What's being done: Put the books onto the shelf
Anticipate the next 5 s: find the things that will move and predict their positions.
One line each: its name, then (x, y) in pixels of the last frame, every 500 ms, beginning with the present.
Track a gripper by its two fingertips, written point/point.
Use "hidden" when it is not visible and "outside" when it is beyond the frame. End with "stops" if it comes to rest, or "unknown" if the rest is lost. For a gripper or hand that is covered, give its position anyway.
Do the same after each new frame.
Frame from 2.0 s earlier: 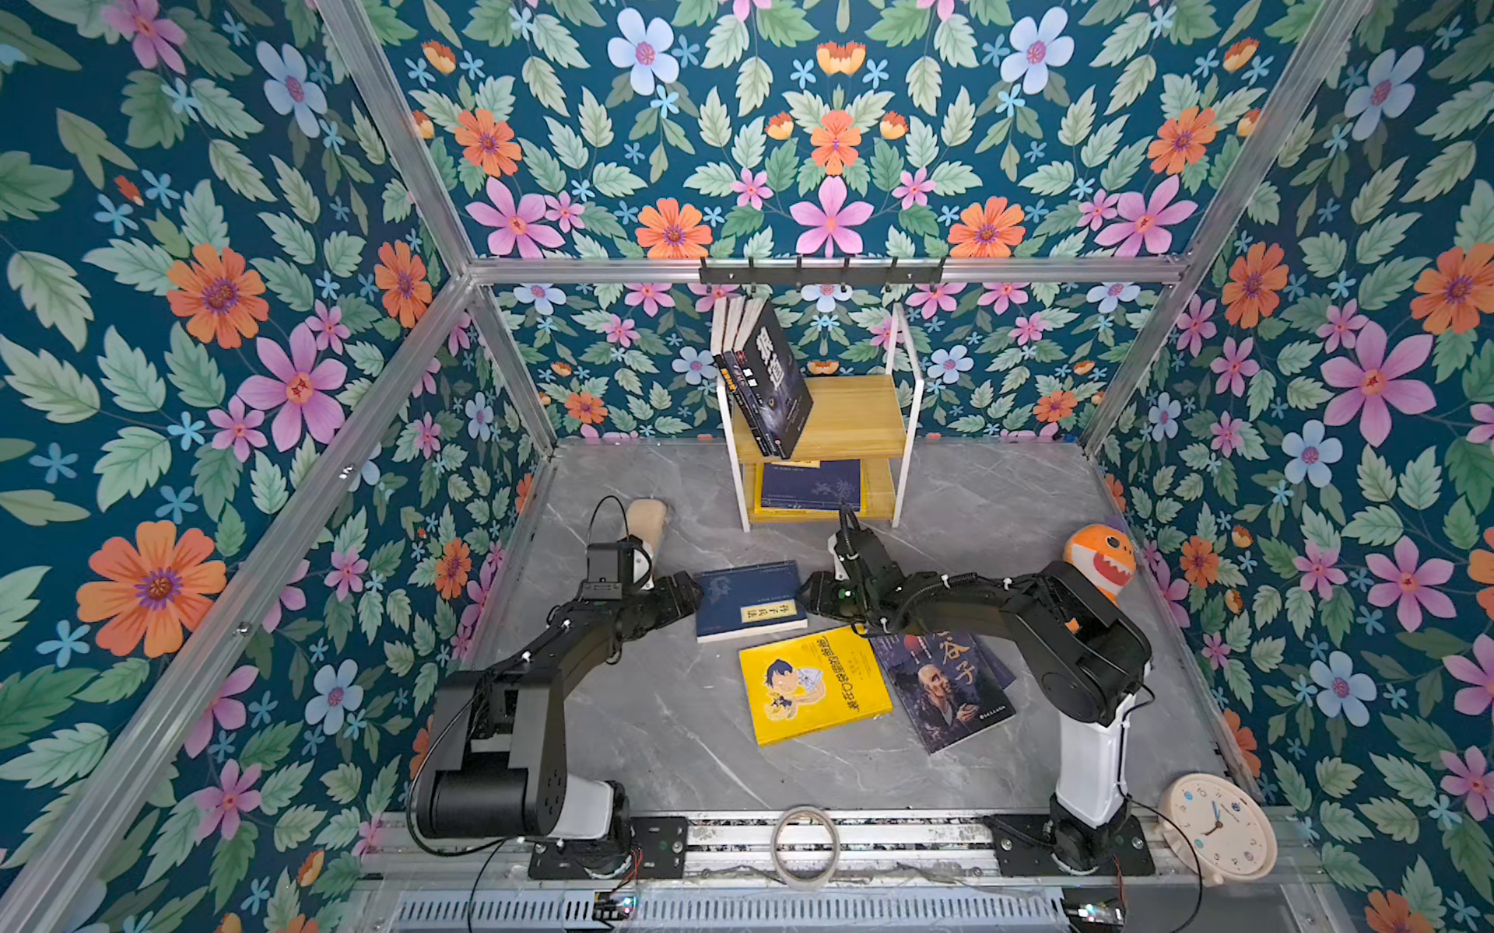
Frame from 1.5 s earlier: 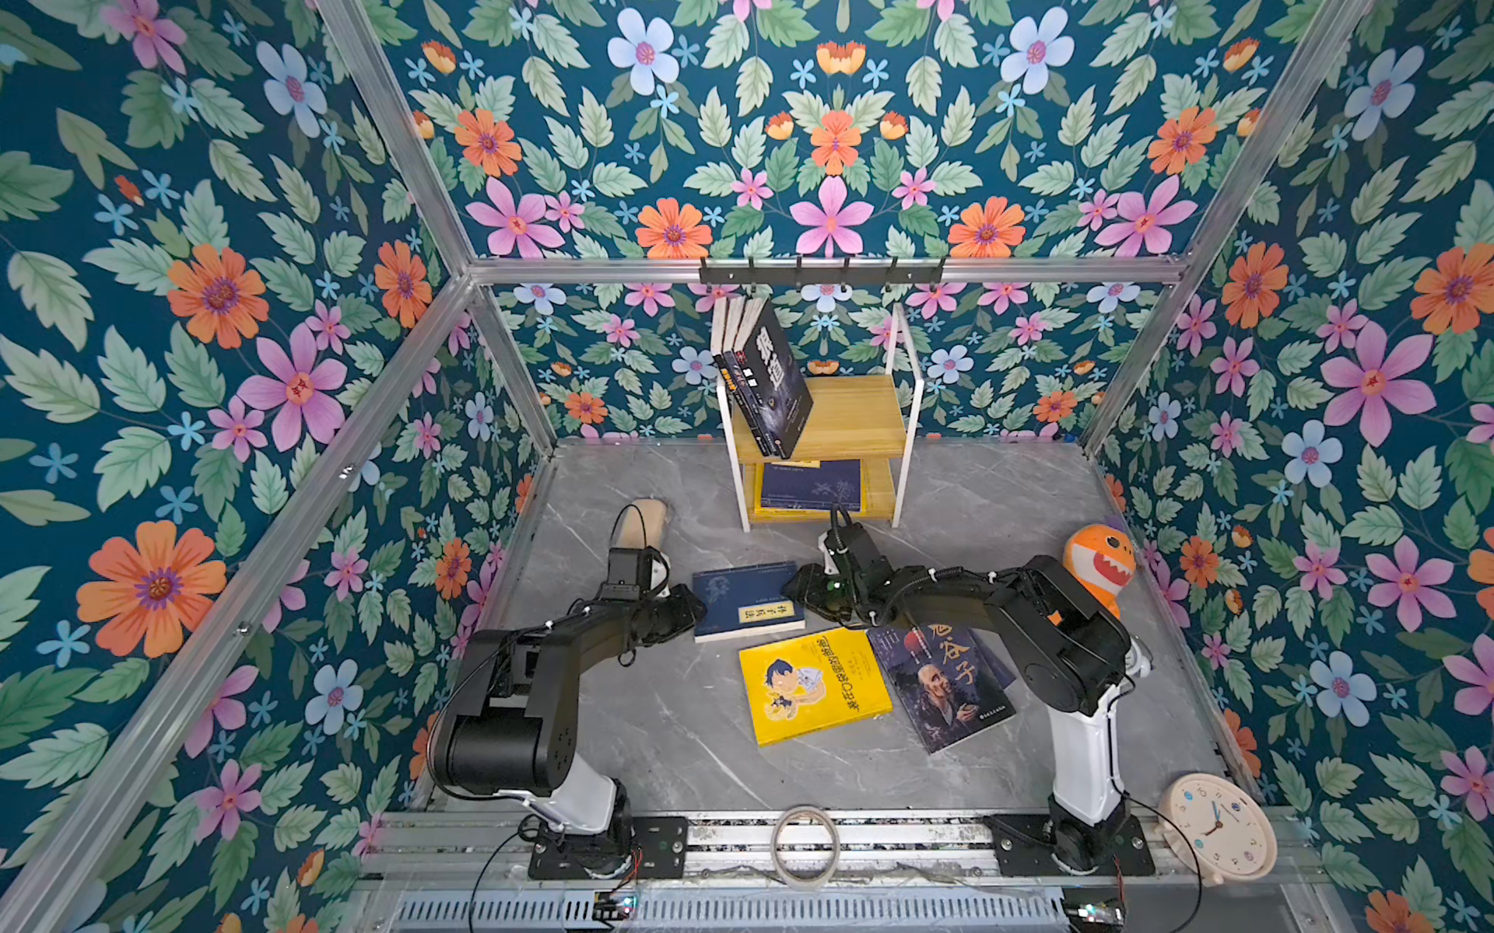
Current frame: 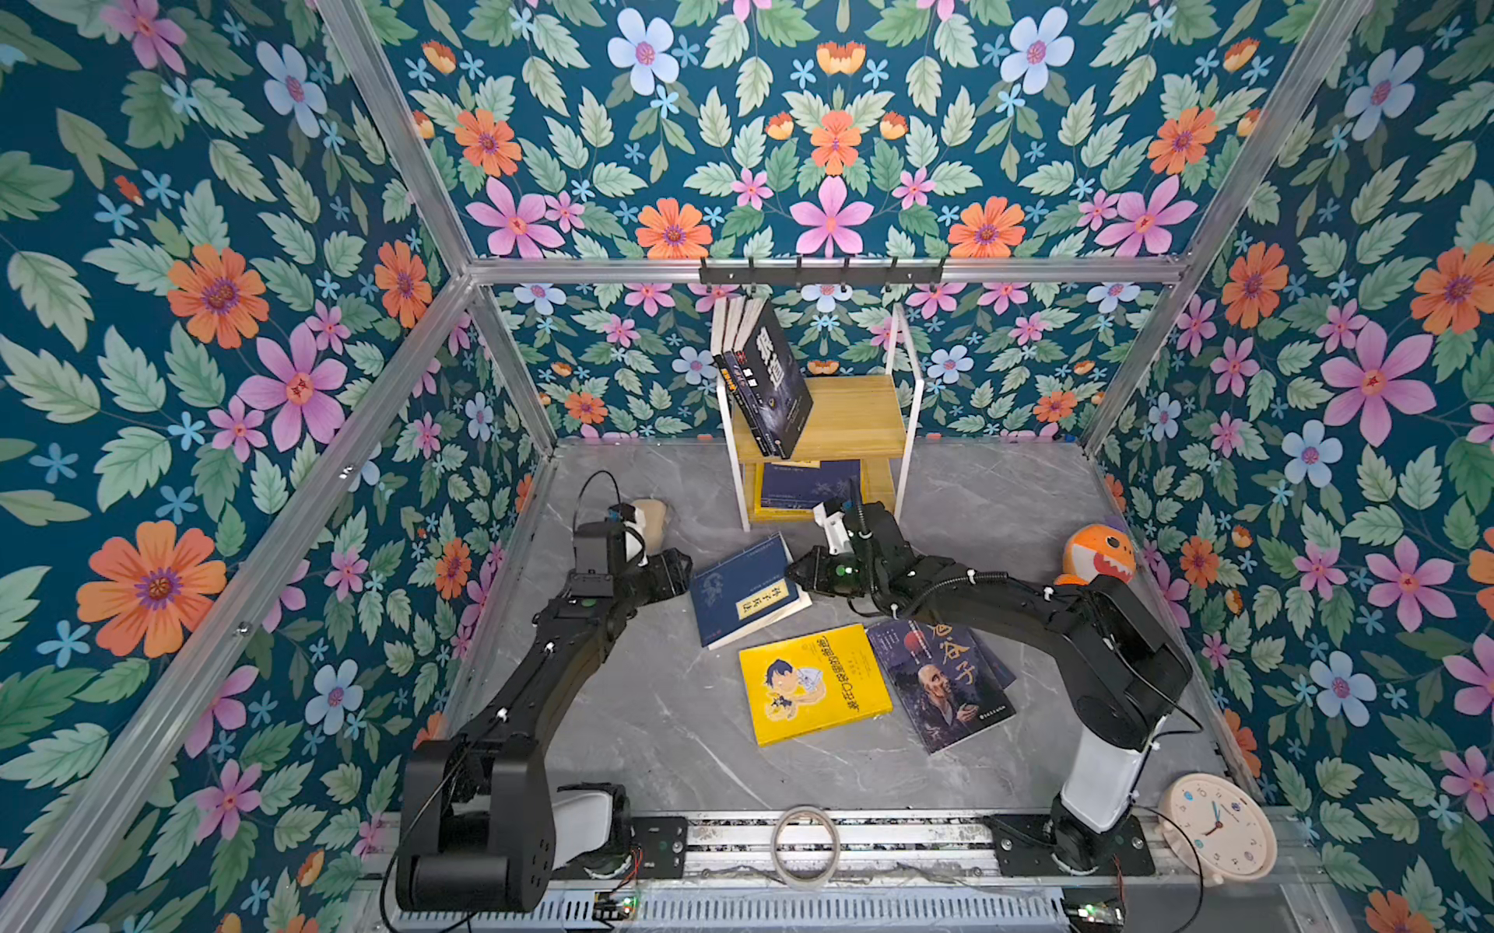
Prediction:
blue book with title label: (749, 590) (755, 594) (761, 597) (759, 601) (766, 583) (773, 574) (773, 574) (785, 586) (793, 605) (788, 600) (780, 585)
robot's left gripper: (656, 570)/(691, 561) (667, 490)/(714, 521) (715, 512)/(732, 567) (762, 550)/(769, 585) (763, 559)/(764, 564) (760, 554)/(762, 558) (762, 555)/(763, 560) (744, 522)/(756, 587) (762, 553)/(769, 608) (772, 587)/(773, 592) (750, 568)/(752, 570)
robot's right gripper: (786, 571)/(788, 571) (791, 551)/(792, 549) (793, 573)/(794, 571) (788, 578)/(789, 576) (797, 590)/(807, 560) (823, 590)/(849, 547) (805, 569)/(806, 567) (821, 579)/(823, 574) (815, 603)/(816, 598) (818, 603)/(819, 598) (834, 610)/(848, 571)

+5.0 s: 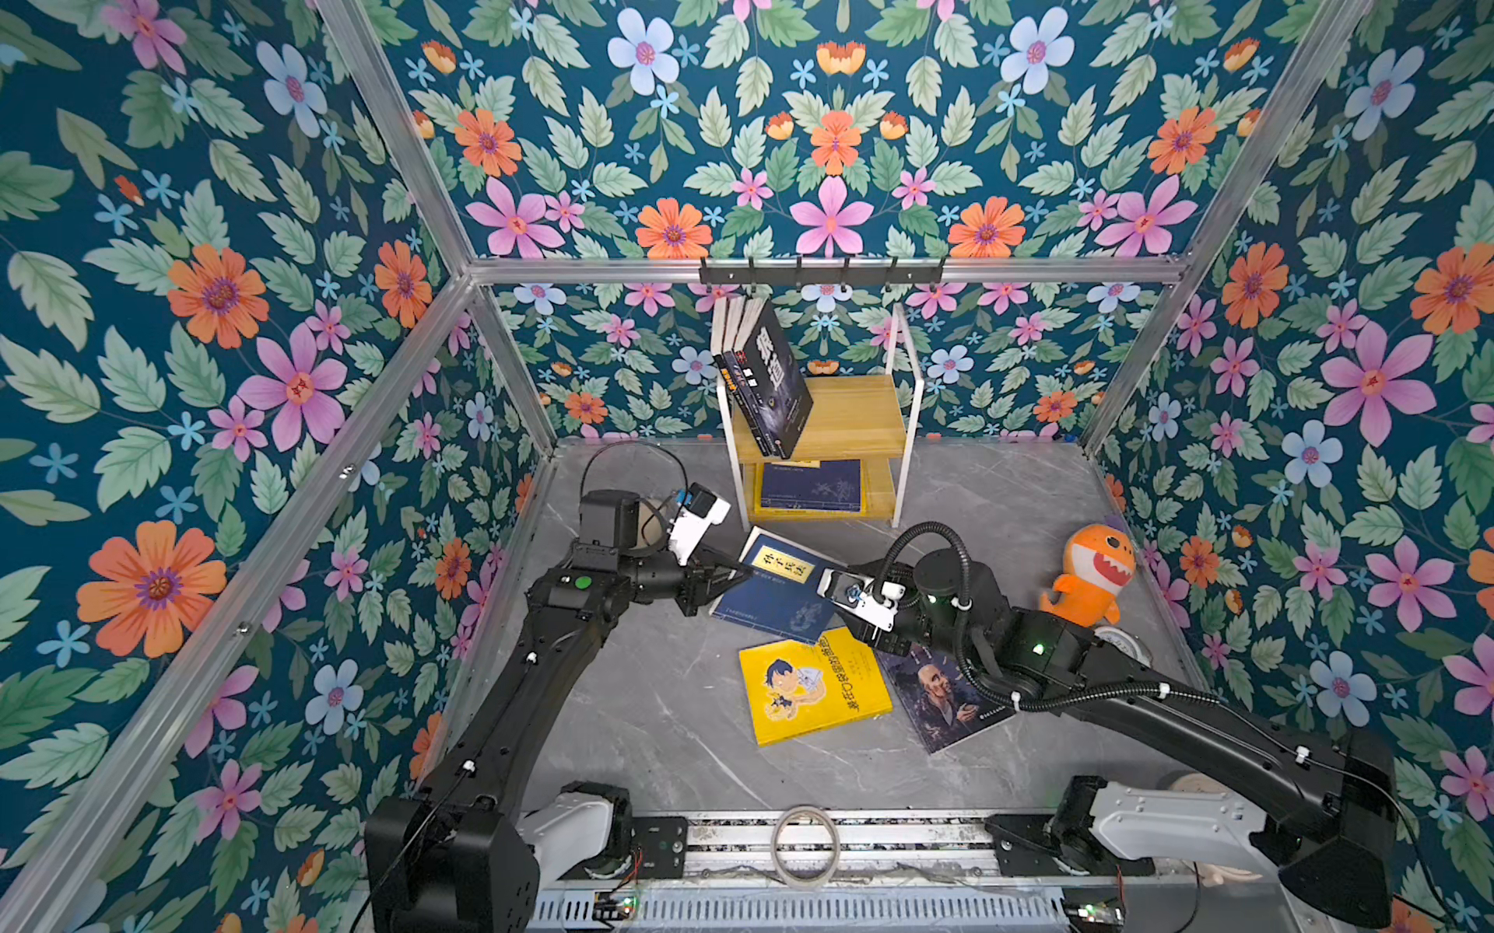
blue book with title label: (780, 585) (776, 563) (774, 551) (790, 552) (810, 534) (814, 504) (817, 488) stops
robot's left gripper: (750, 568)/(753, 570) (733, 546)/(735, 544) (730, 541)/(731, 539) (702, 540)/(718, 522) (671, 538)/(714, 533) (645, 546)/(700, 546) stops
robot's right gripper: (834, 610)/(848, 571) (795, 608)/(811, 568) (773, 584)/(783, 557) (801, 562)/(803, 557) (844, 552)/(845, 547) (829, 515)/(831, 510) (820, 495)/(821, 491) (822, 492)/(823, 488) (810, 490)/(811, 486) (805, 511)/(812, 487) (799, 520)/(807, 496)

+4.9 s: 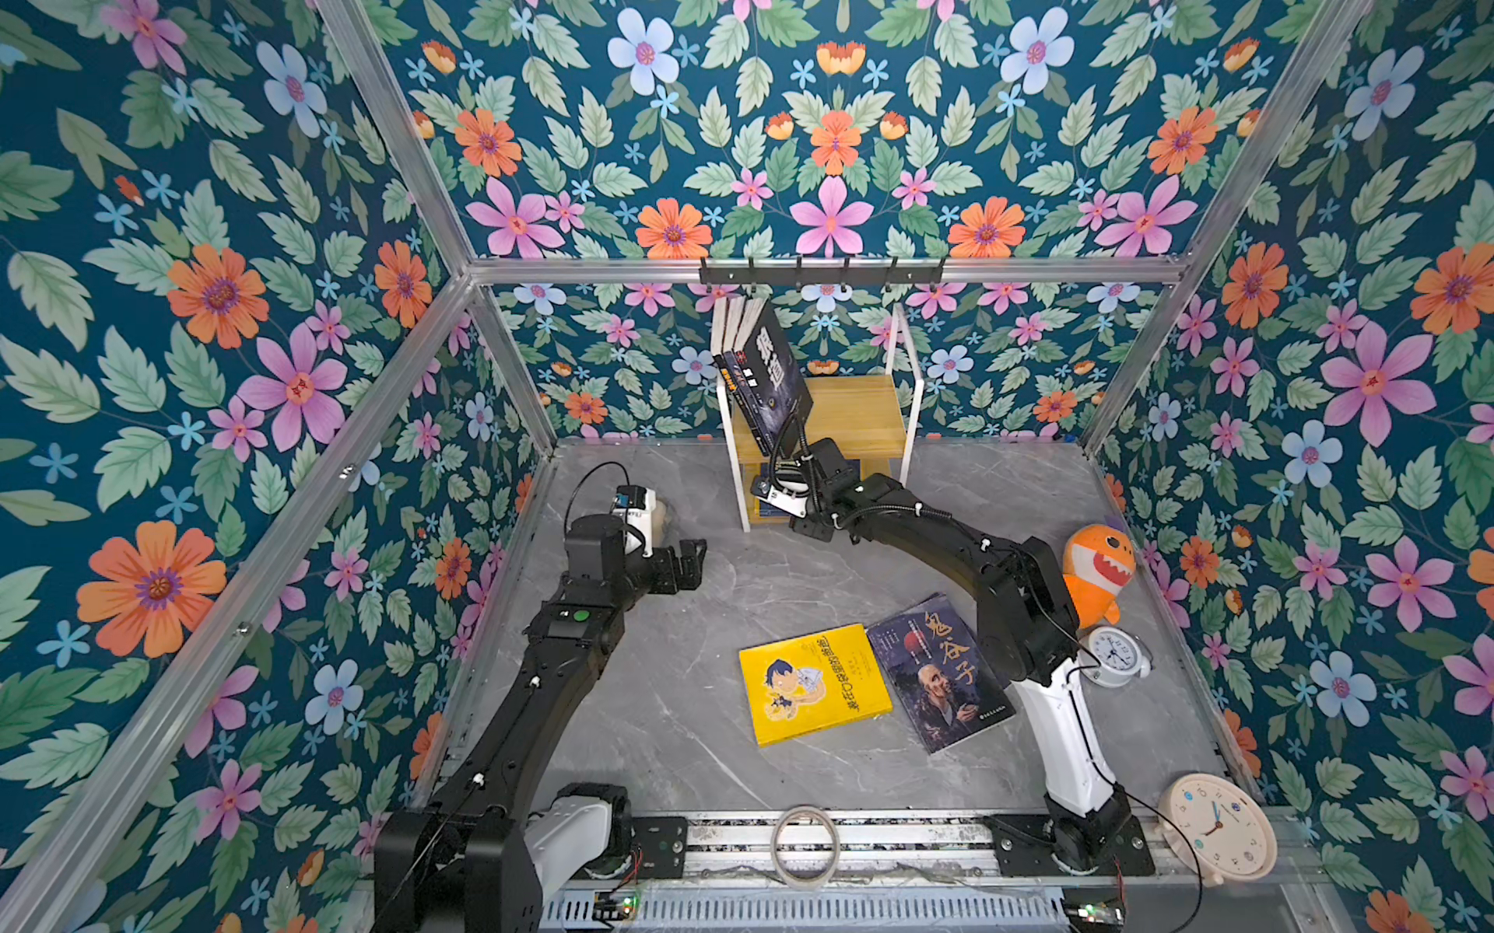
robot's left gripper: (650, 544)/(704, 545) (651, 544)/(705, 545) (649, 545)/(703, 545) (649, 545)/(703, 545) (648, 546)/(702, 546) (651, 547)/(704, 547) (686, 540)/(731, 550) (740, 531)/(778, 555) (819, 547)/(847, 578) (856, 589)/(885, 613) (871, 611)/(900, 632)
robot's right gripper: (799, 519)/(807, 494) (804, 514)/(809, 499) (802, 504)/(805, 495) (816, 510)/(819, 500) (828, 505)/(831, 498) (837, 511)/(844, 495) (872, 557)/(914, 531) (919, 608)/(978, 602) (956, 655)/(1009, 681) (969, 708)/(1007, 739) (957, 716)/(990, 748)

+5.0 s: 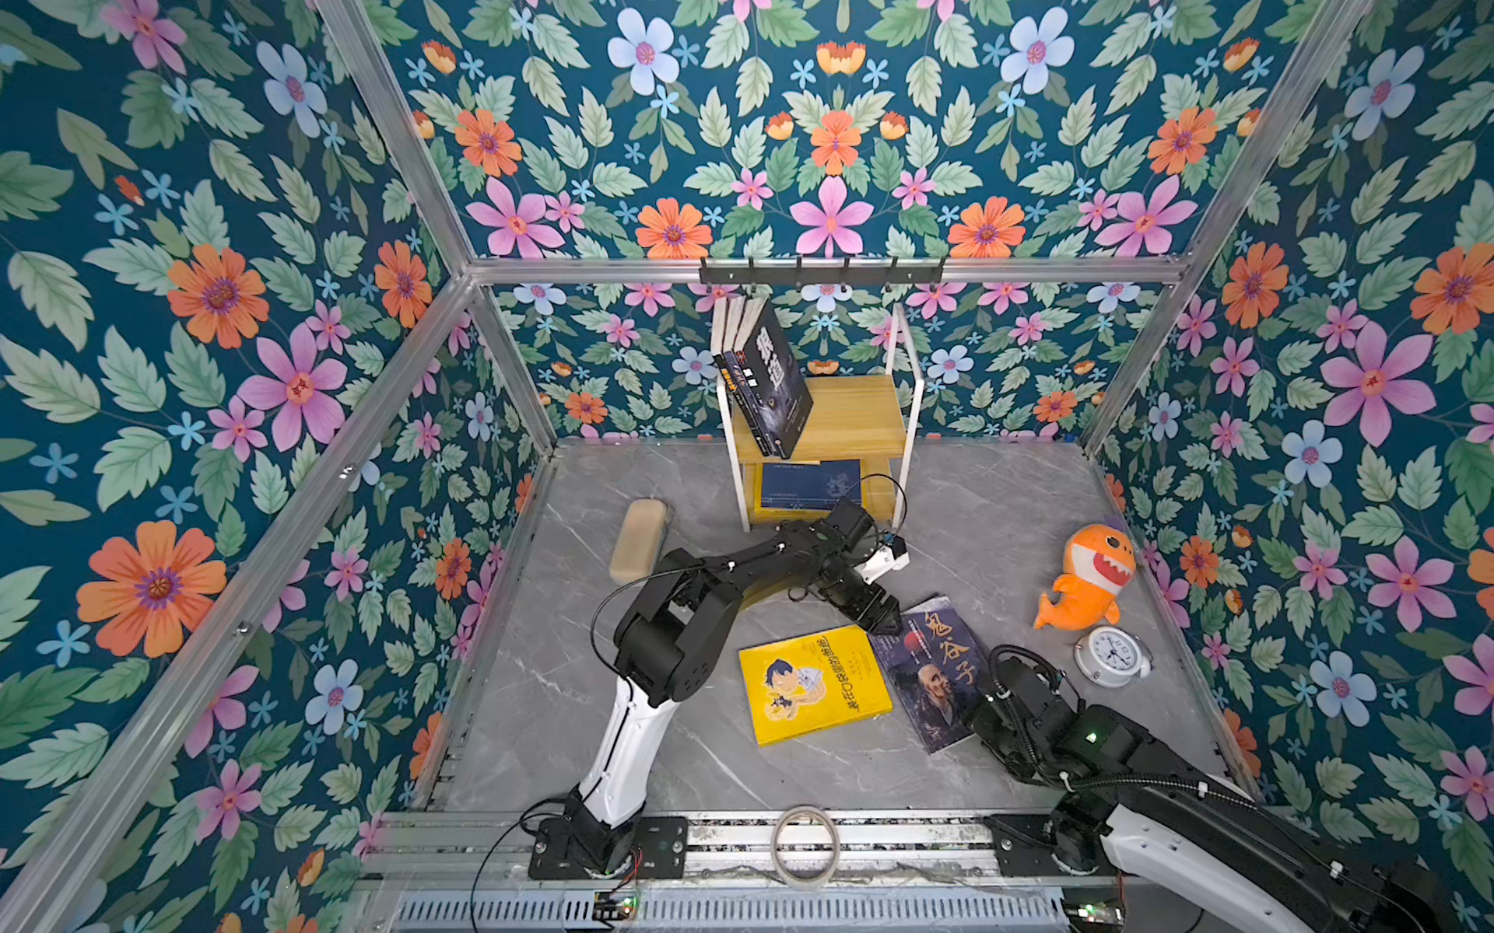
dark purple portrait book: (941, 676) (938, 676) (938, 676) (941, 674) (899, 623) (868, 592) (864, 588) (864, 588) (861, 595) (847, 577) (820, 511)
robot's left gripper: (871, 612)/(900, 633) (881, 631)/(904, 646) (887, 628)/(900, 633) (890, 626)/(894, 627) (845, 590)/(849, 590) (820, 572)/(824, 571) (821, 569)/(825, 568) (820, 570)/(824, 569) (790, 559)/(809, 557) (731, 548)/(762, 553) (677, 561)/(717, 569)
robot's right gripper: (958, 717)/(990, 748) (952, 711)/(977, 738) (952, 711)/(977, 737) (953, 706)/(980, 734) (950, 660)/(994, 681) (872, 641)/(922, 614) (832, 639)/(871, 600) (861, 624)/(866, 619) (870, 626)/(875, 621) (869, 605)/(875, 600) (836, 552)/(842, 547)

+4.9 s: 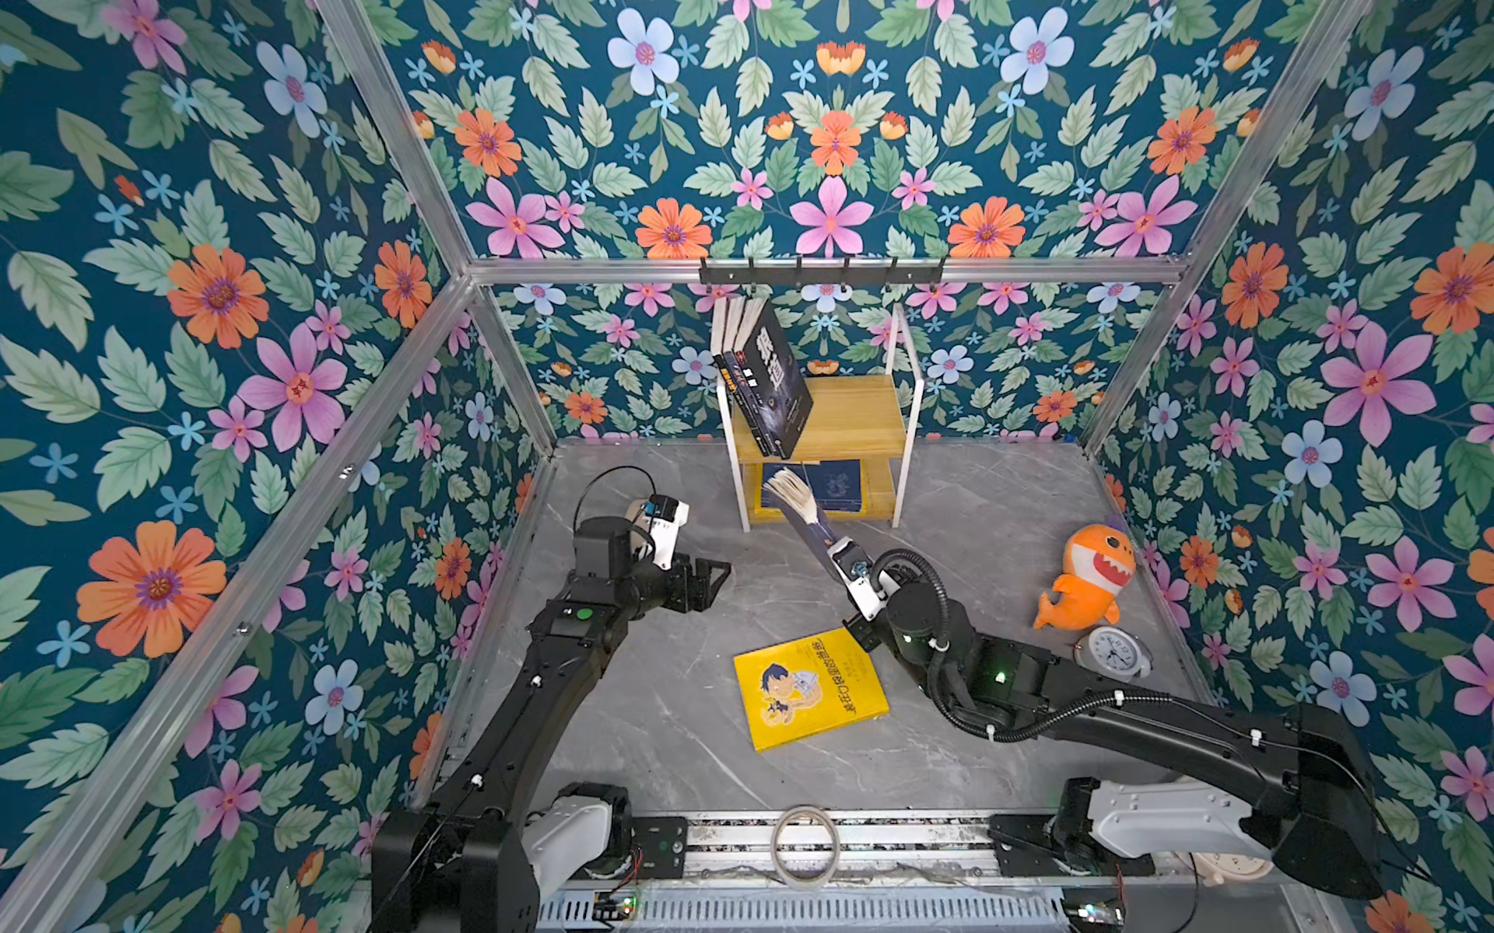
dark purple portrait book: (817, 532) (830, 427) (831, 369) (800, 376) (789, 382) stops
robot's left gripper: (689, 558)/(728, 567) (661, 556)/(711, 568) stops
robot's right gripper: (844, 570)/(851, 564) (835, 455)/(843, 451) (840, 402)/(848, 400) (805, 401)/(812, 400) (794, 407)/(801, 406) (784, 429)/(807, 421) (774, 452)/(819, 428) (784, 460)/(823, 439) (774, 446)/(804, 427) (783, 462)/(811, 442) (838, 429)/(839, 428)

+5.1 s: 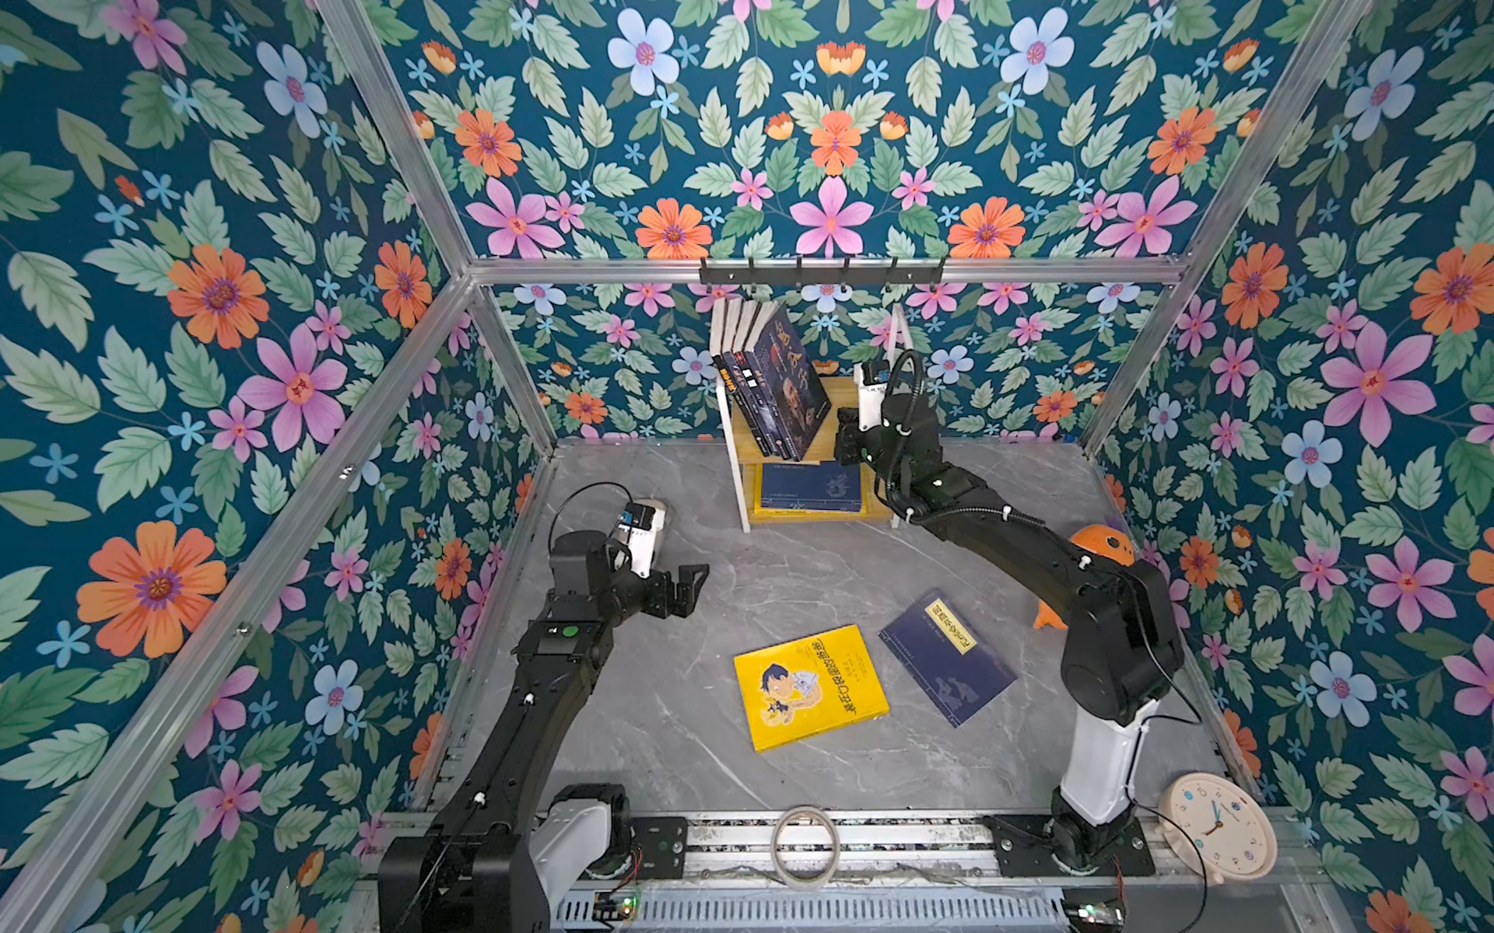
yellow cartoon book: (810, 686) (810, 686) (810, 686) (810, 686) (810, 686) (810, 686) (810, 686) (809, 686) (796, 683) (787, 665) (788, 655)
robot's left gripper: (656, 554)/(707, 568) (657, 551)/(708, 566) (658, 552)/(709, 566) (659, 553)/(710, 567) (656, 552)/(708, 565) (676, 600)/(718, 591) (706, 656)/(745, 638) (721, 685)/(757, 667) (733, 685)/(760, 671) (739, 661)/(753, 654) (745, 648)/(748, 646)
robot's right gripper: (841, 411)/(843, 411) (836, 412)/(838, 411) (810, 403)/(812, 403) (819, 406)/(821, 406) (840, 414)/(842, 414) (855, 530)/(874, 528) (857, 637)/(890, 636) (869, 687)/(902, 690) (838, 691)/(868, 693) (824, 682)/(853, 684) (834, 686)/(870, 685)

